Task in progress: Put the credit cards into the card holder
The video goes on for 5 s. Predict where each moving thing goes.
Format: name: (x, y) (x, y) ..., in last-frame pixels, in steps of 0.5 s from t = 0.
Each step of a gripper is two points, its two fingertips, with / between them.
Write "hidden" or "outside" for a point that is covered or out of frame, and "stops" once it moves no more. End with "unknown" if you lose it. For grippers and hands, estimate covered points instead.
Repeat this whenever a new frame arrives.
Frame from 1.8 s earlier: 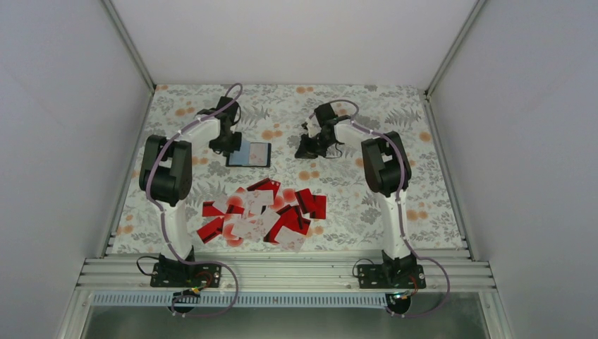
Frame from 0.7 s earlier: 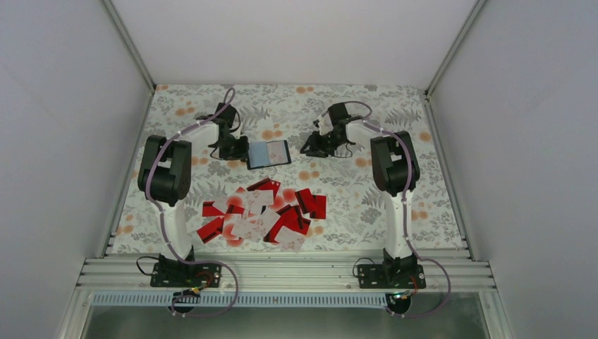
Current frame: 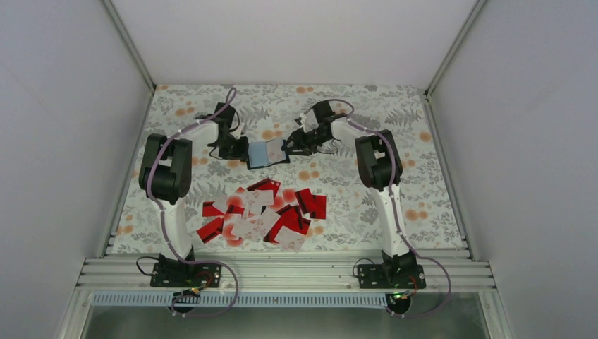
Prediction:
robot's left gripper: (246, 158)/(247, 158) (247, 158)/(248, 158) (251, 157)/(252, 157) (261, 158)/(262, 158) (260, 162)/(261, 162) (257, 159)/(259, 159) (264, 151)/(265, 150) (254, 149)/(262, 147) (254, 148)/(262, 147) (260, 148)/(269, 149) (264, 150)/(273, 151)
robot's right gripper: (282, 150)/(288, 154) (279, 151)/(283, 155) (274, 151)/(278, 156) (265, 149)/(268, 153) (263, 157)/(266, 160) (263, 156)/(267, 160) (267, 152)/(271, 155) (270, 146)/(273, 149) (279, 148)/(282, 150) stops

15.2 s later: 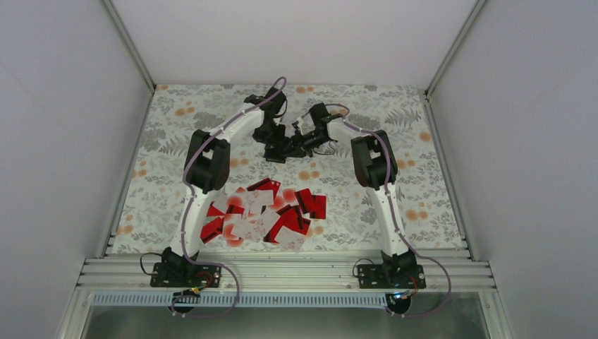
robot's left gripper: (274, 144)/(275, 144) (275, 143)/(275, 143) (276, 141)/(277, 141) (277, 141)/(277, 141) (277, 142)/(277, 142) (276, 142)/(280, 142) (269, 140)/(282, 140) (263, 135)/(268, 135) (268, 143)/(271, 143) stops

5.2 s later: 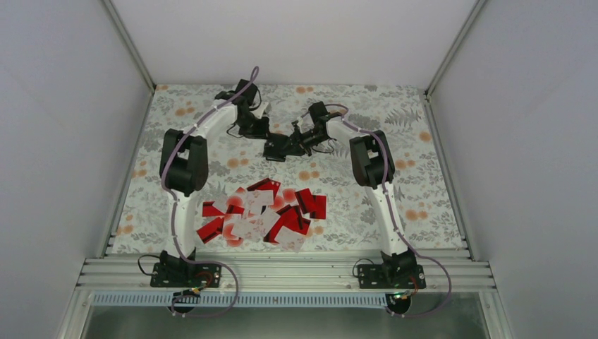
robot's left gripper: (266, 138)/(270, 138) (266, 140)/(269, 140) (272, 140)/(275, 140) (272, 141)/(275, 141) (266, 142)/(269, 142) (268, 143)/(270, 143) (270, 143)/(272, 143) (273, 143)/(275, 143) (273, 142)/(275, 142) (274, 141)/(276, 141) (264, 126)/(279, 128)
robot's right gripper: (280, 152)/(282, 154) (280, 152)/(282, 154) (280, 152)/(282, 154) (280, 152)/(281, 154) (280, 152)/(281, 154) (280, 152)/(281, 154) (280, 152)/(281, 153) (280, 152)/(281, 153) (279, 151)/(281, 153) (279, 150)/(281, 152) (278, 124)/(291, 129)

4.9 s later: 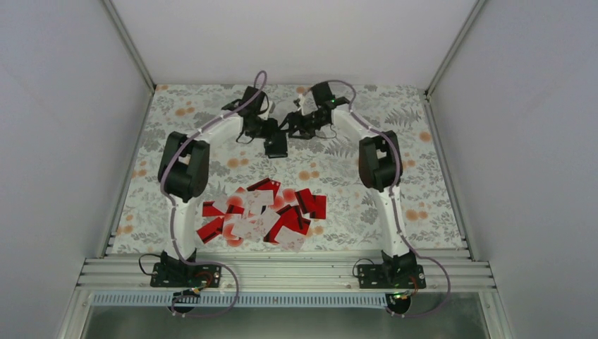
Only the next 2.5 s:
robot's left gripper: (267, 133)/(279, 133) (214, 86)/(245, 89) (176, 133)/(207, 134) (178, 146)/(207, 147) (182, 144)/(211, 147) (181, 141)/(210, 144)
robot's right gripper: (278, 131)/(289, 136) (301, 86)/(326, 82) (347, 126)/(378, 124) (361, 152)/(390, 149) (368, 145)/(396, 143) (367, 144)/(395, 141)

